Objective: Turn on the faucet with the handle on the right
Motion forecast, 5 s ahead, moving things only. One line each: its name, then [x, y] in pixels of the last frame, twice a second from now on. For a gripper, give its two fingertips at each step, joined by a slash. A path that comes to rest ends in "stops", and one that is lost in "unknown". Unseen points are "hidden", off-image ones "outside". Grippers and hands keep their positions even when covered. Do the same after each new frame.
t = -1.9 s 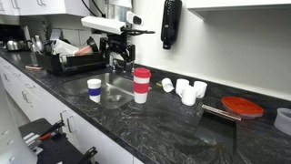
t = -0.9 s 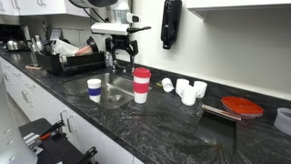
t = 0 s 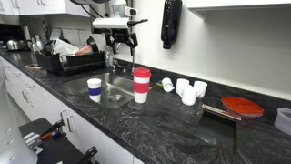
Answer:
gripper: [132, 55]/[116, 54] [140, 56]/[126, 57] [143, 56]/[129, 57] [141, 53]/[127, 55] [144, 58]/[131, 61] [148, 62]/[137, 65] [148, 62]/[137, 65] [151, 65]/[140, 69] [152, 68]/[141, 71] [152, 69]/[141, 72] [153, 70]/[142, 72]

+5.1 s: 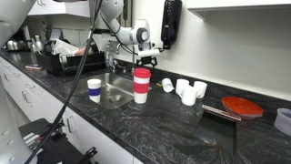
gripper: [153, 71]/[142, 73] [151, 72]/[144, 73] [146, 74]/[144, 74] stops

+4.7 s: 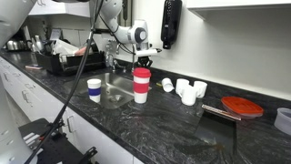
gripper: [145, 74]/[144, 74] [145, 74]/[144, 74] [145, 74]/[144, 74] [145, 74]/[144, 74] [145, 74]/[144, 74] [144, 74]/[143, 74] [143, 74]/[142, 74] [143, 74]/[141, 74] [142, 73]/[141, 74] [142, 73]/[140, 74] [141, 72]/[137, 73]

